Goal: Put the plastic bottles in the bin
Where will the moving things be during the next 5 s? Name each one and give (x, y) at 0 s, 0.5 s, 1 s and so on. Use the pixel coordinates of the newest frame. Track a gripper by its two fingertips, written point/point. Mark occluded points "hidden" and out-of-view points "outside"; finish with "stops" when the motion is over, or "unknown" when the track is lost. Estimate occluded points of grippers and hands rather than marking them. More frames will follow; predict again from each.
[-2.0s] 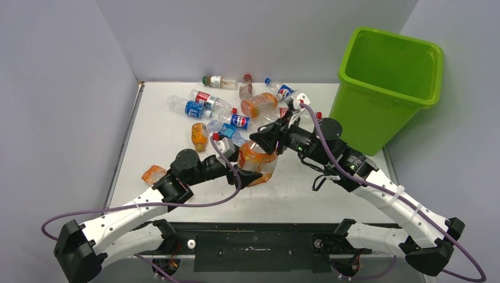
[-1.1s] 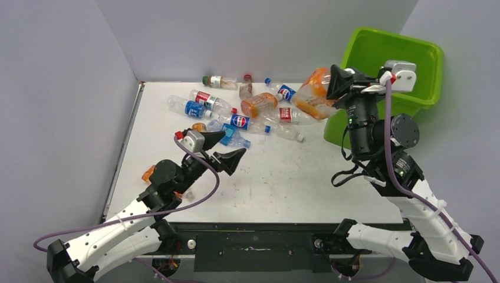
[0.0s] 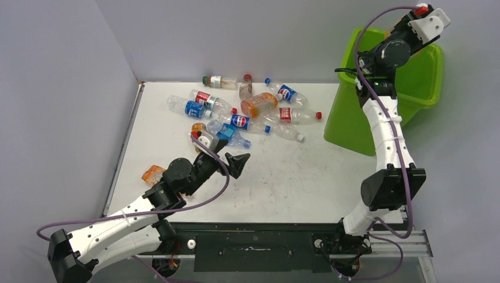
slim orange-label bottle: (166, 182) (166, 182) (166, 182) (166, 182) (166, 182) (167, 183) (174, 187) (208, 173) (245, 151) (245, 154) (248, 155)
robot's left gripper: (228, 140)/(249, 153) (227, 141)/(249, 154) (217, 137)/(240, 147) (198, 135)/(222, 135) (154, 158)/(175, 144) (155, 159)/(175, 145) (155, 159)/(175, 145) (162, 147)/(184, 136) (233, 135)/(246, 160) (242, 152)/(245, 180) (243, 142)/(246, 158)
robot's right gripper: (429, 16)/(436, 25) (408, 13)/(427, 37) (311, 18)/(341, 27) (255, 132)/(274, 129) (201, 202)/(214, 188) (182, 201)/(195, 186) (184, 195)/(188, 190) (226, 178)/(231, 173) (268, 165)/(275, 159) (273, 166)/(279, 160) (269, 168)/(275, 162)

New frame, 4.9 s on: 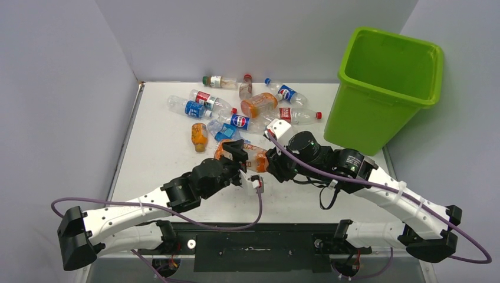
slim orange-label bottle: (246, 156) (262, 145) (265, 147) (264, 153) (263, 159) (299, 114) (348, 49) (400, 38) hidden hidden hidden
robot's left gripper: (244, 141)/(246, 161) (245, 141)/(250, 151) (258, 152)/(260, 159) (261, 159)/(262, 165) (254, 150)/(260, 172) (242, 138)/(254, 163) (240, 139)/(255, 163) (240, 141)/(255, 165) (240, 143)/(255, 169) (234, 139)/(252, 162) (216, 128)/(241, 140)
robot's right gripper: (268, 169)/(274, 162) (265, 164)/(287, 144) (274, 144)/(294, 126) (263, 135)/(282, 123) (269, 130)/(276, 126) (313, 87)/(324, 84) (372, 16)/(385, 23) (446, 14)/(453, 24) (410, 34)/(419, 42) (383, 17)/(410, 38) (295, 41)/(327, 46)

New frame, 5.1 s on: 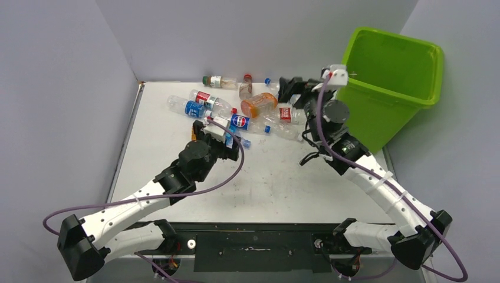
small orange juice bottle: (199, 137) hidden (199, 137) (199, 137) (209, 133) (238, 125) (245, 150) (252, 174) (257, 187) (260, 175) (266, 153)
robot's left gripper: (215, 127)/(240, 138) (194, 132)/(218, 134) (191, 146)/(212, 146) (194, 148)/(208, 148) (196, 146)/(205, 145) (226, 143)/(234, 150) (241, 164)/(243, 173) (245, 170)/(245, 177) (247, 176)/(245, 182) (246, 175)/(244, 181) (230, 139)/(249, 162)
robot's right gripper: (281, 78)/(309, 79) (265, 151)/(287, 149) (261, 168)/(281, 165) (260, 164)/(280, 161) (257, 161)/(275, 158) (258, 142)/(277, 133) (263, 163)/(281, 149) (258, 188)/(271, 173) (252, 196)/(264, 181) (251, 193)/(257, 187) (266, 143)/(276, 137)

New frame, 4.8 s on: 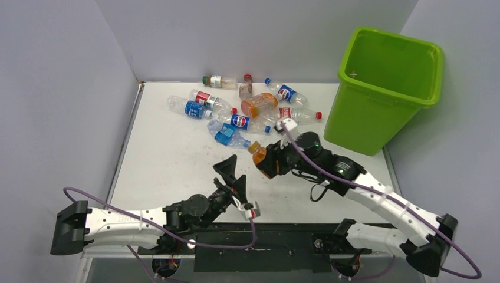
small orange juice bottle: (264, 159) (269, 144) (272, 137) (265, 138) (260, 141) (262, 146) (265, 154) (277, 143) (315, 99) (354, 71) (391, 54)
robot's left gripper: (237, 155)/(245, 174) (245, 132)/(260, 157) (263, 153)/(264, 177) (258, 147)/(264, 168) (257, 146)/(261, 158) (259, 151)/(263, 163) (261, 154)/(264, 167) (260, 154)/(265, 170) (245, 141)/(260, 163) (237, 139)/(256, 159) (233, 137)/(254, 155)
robot's right gripper: (258, 165)/(268, 157) (262, 137)/(270, 132) (263, 138)/(267, 131) (256, 143)/(258, 135) (251, 145)/(253, 137) (253, 147)/(258, 135) (250, 131)/(266, 119) (254, 136)/(262, 131) (308, 71)/(323, 70) (392, 36)/(404, 46) (417, 31)/(427, 42)

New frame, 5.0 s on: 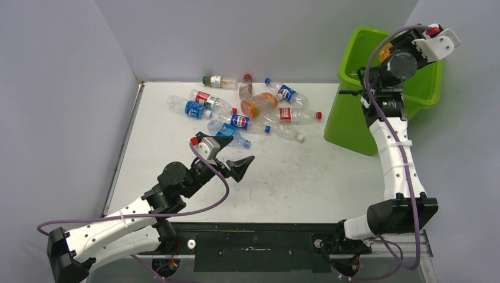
clear unlabelled bottle: (285, 131) (285, 131) (285, 131) (285, 131) (285, 131) (285, 131) (281, 132) (278, 136) (274, 140) (274, 169) (272, 181)
robot's left gripper: (233, 137)/(254, 155) (234, 138)/(255, 156) (232, 137)/(253, 154) (219, 134)/(244, 145) (217, 133)/(242, 147) (224, 138)/(247, 153) (224, 138)/(247, 153) (224, 138)/(247, 153) (223, 137)/(245, 156) (241, 158)/(249, 186) (247, 167)/(251, 196)
robot's right gripper: (420, 30)/(430, 42) (417, 38)/(427, 50) (374, 16)/(398, 36) (284, 79)/(308, 80) (285, 130)/(305, 134) (276, 122)/(297, 122) (269, 133)/(286, 131) (272, 139)/(282, 138) (269, 144)/(280, 141) (273, 180)/(282, 173) (268, 200)/(276, 188)

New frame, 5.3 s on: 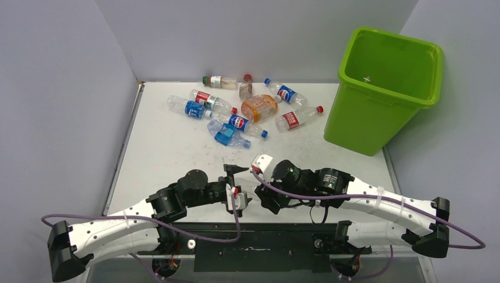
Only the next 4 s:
clear unlabelled bottle: (270, 188) (264, 194) (262, 187) (260, 171) (259, 151) (258, 148) (265, 138) (303, 104) (360, 62)
robot's left gripper: (249, 169)/(252, 197) (253, 188)/(253, 198) (255, 184)/(255, 195) (248, 161)/(253, 170) (247, 155)/(253, 164) (246, 156)/(252, 165) (241, 149)/(255, 172) (230, 142)/(249, 166) (236, 145)/(254, 168)
robot's right gripper: (263, 204)/(271, 191) (269, 208)/(275, 193) (255, 194)/(270, 170) (285, 154)/(303, 136) (263, 138)/(286, 129) (270, 122)/(286, 117) (261, 118)/(268, 115) (339, 58)/(352, 59) (419, 21)/(429, 31)

